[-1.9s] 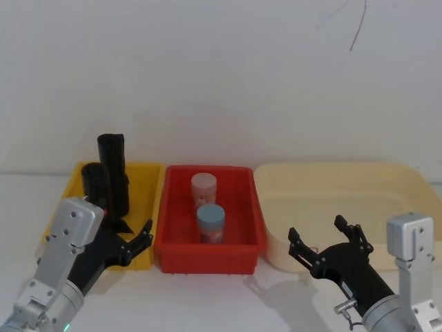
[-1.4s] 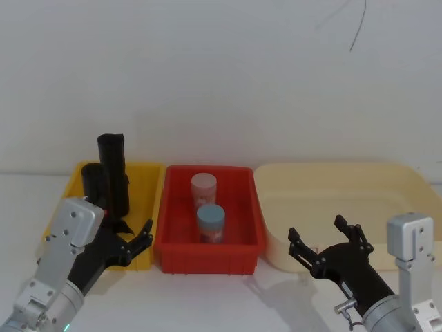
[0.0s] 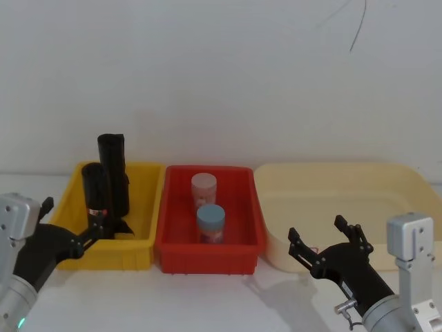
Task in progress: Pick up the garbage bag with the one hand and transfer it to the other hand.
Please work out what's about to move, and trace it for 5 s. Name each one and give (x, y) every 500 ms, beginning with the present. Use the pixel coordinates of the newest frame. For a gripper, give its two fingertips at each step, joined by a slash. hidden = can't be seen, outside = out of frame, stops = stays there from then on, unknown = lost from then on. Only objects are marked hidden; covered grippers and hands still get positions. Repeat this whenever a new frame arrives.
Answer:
black garbage bag roll: (99, 201) (99, 201) (99, 201) (99, 201) (99, 201) (95, 201) (73, 194) (74, 159) (111, 135) (157, 130) (203, 140)
robot's left gripper: (52, 199)/(99, 214) (49, 192)/(95, 207) (68, 188)/(111, 204) (76, 182)/(118, 197) (79, 179)/(118, 192) (82, 180)/(104, 187) (62, 167)/(82, 173) (65, 133)/(85, 140) (103, 108)/(123, 117) (151, 103)/(169, 114) (197, 112)/(213, 123)

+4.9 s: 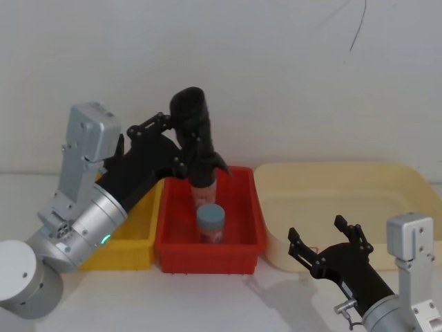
black garbage bag roll: (195, 137) (235, 153) (267, 164) (268, 156) (263, 147) stops
robot's left gripper: (188, 109)/(205, 120) (230, 122)/(245, 133) (261, 133)/(273, 141) (255, 122)/(267, 128) (249, 115)/(261, 120) (247, 113)/(259, 118) stops
robot's right gripper: (291, 233)/(335, 220) (291, 233)/(335, 220) (291, 233)/(335, 220) (291, 233)/(335, 220) (289, 233)/(334, 219) (275, 231)/(318, 209) (261, 224)/(302, 196) (261, 218)/(301, 188) (258, 208)/(297, 177) (254, 200)/(292, 169) (251, 195)/(290, 163)

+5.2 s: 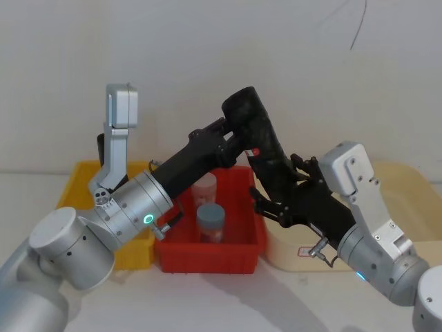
black garbage bag roll: (261, 145) (260, 144) (258, 142) (270, 139) (304, 137) (343, 158) (331, 210) stops
robot's left gripper: (247, 112)/(259, 117) (247, 112)/(259, 117) (247, 112)/(259, 117) (241, 109)/(267, 120) (238, 108)/(269, 122) (238, 108)/(269, 122) (237, 108)/(268, 122) (212, 107)/(245, 118) (157, 123)/(194, 133) (119, 151)/(157, 159) (110, 161)/(148, 168)
robot's right gripper: (251, 191)/(290, 160) (256, 180)/(281, 161) (250, 175)/(273, 158) (255, 170)/(278, 154) (293, 167)/(316, 153) (345, 175)/(369, 165) (352, 190)/(389, 175) (326, 180)/(362, 164) (277, 180)/(310, 159) (242, 196)/(272, 171) (229, 212)/(257, 186)

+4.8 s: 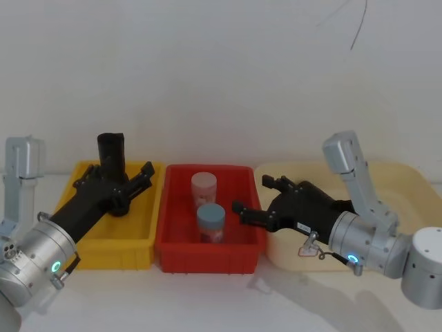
robot's left gripper: (112, 158)/(151, 166) (108, 163)/(146, 170) stops
robot's right gripper: (232, 206)/(261, 181) (223, 222)/(250, 196) (214, 237)/(238, 210) (212, 237)/(235, 209) (211, 234)/(234, 206) (210, 220)/(233, 192) (207, 221)/(230, 191) (201, 228)/(223, 199) (203, 228)/(224, 199) (200, 229)/(221, 201) (201, 222)/(215, 203)

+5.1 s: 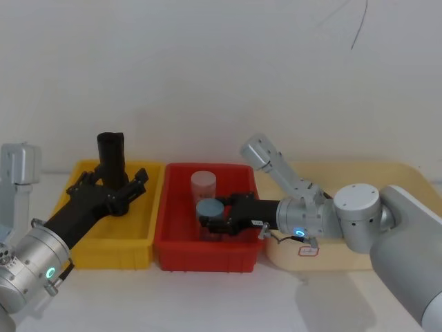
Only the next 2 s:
small jar with blue lid: (210, 219) (219, 193) (269, 166) (309, 192) (273, 214)
robot's right gripper: (201, 221)/(215, 203) (210, 191)/(226, 173) (262, 164)/(281, 147) (301, 191)/(321, 176) (300, 202)/(332, 181)

